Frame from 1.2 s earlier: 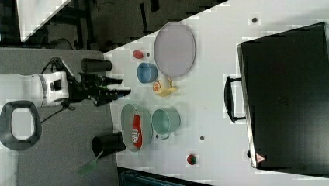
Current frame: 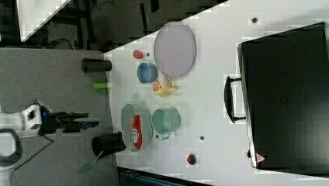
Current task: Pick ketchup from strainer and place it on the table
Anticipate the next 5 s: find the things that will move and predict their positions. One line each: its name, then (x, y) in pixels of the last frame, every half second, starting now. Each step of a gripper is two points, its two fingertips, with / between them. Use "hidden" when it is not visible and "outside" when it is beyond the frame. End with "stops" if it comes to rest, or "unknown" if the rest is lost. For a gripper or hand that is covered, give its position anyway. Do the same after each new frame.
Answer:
red ketchup bottle: (137, 130) (137, 130) (137, 130) (137, 130) (137, 130) (136, 130) (116, 138) (105, 134) (103, 117) (122, 102) (148, 98)
black robot gripper: (98, 123)/(88, 115) (105, 126)/(97, 122) (113, 128)/(106, 129) (122, 128)/(116, 128) (130, 128)/(125, 127) (138, 128)/(134, 127) (121, 136)/(116, 135) (111, 133)/(106, 132) (109, 115)/(105, 114) (129, 100)/(123, 99) (156, 96)/(150, 95)

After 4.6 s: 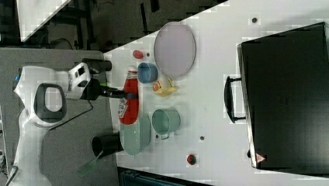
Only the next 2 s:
red ketchup bottle: (130, 98) (155, 98) (178, 103) (193, 107) (189, 103)
black robot gripper: (137, 96)/(131, 95) (163, 96)/(157, 95) (182, 103)/(176, 101) (192, 106)/(185, 105) (187, 99)/(178, 98)

